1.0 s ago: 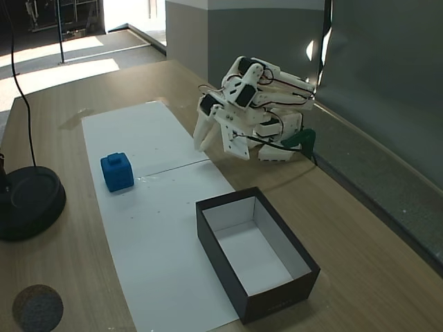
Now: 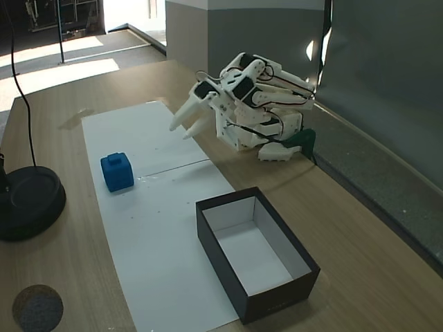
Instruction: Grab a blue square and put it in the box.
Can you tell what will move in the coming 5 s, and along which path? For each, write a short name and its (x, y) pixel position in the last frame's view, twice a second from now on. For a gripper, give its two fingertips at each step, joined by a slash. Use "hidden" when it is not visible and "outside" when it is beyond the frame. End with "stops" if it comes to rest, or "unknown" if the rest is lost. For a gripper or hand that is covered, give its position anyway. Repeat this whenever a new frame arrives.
blue cube: (117, 172) (117, 172) (117, 172) (118, 172) (152, 124) (226, 99) (266, 174) (254, 200) (243, 226) (237, 242) (237, 242)
gripper: (181, 139)/(172, 132) (169, 122)/(140, 106) (133, 147)/(97, 147) (130, 170)/(100, 173) (123, 142)/(106, 142) (265, 93)/(270, 86) (258, 201)/(261, 208) (255, 216)/(258, 231) (224, 124)/(224, 123) (203, 35)/(203, 35) (185, 59)/(185, 59)

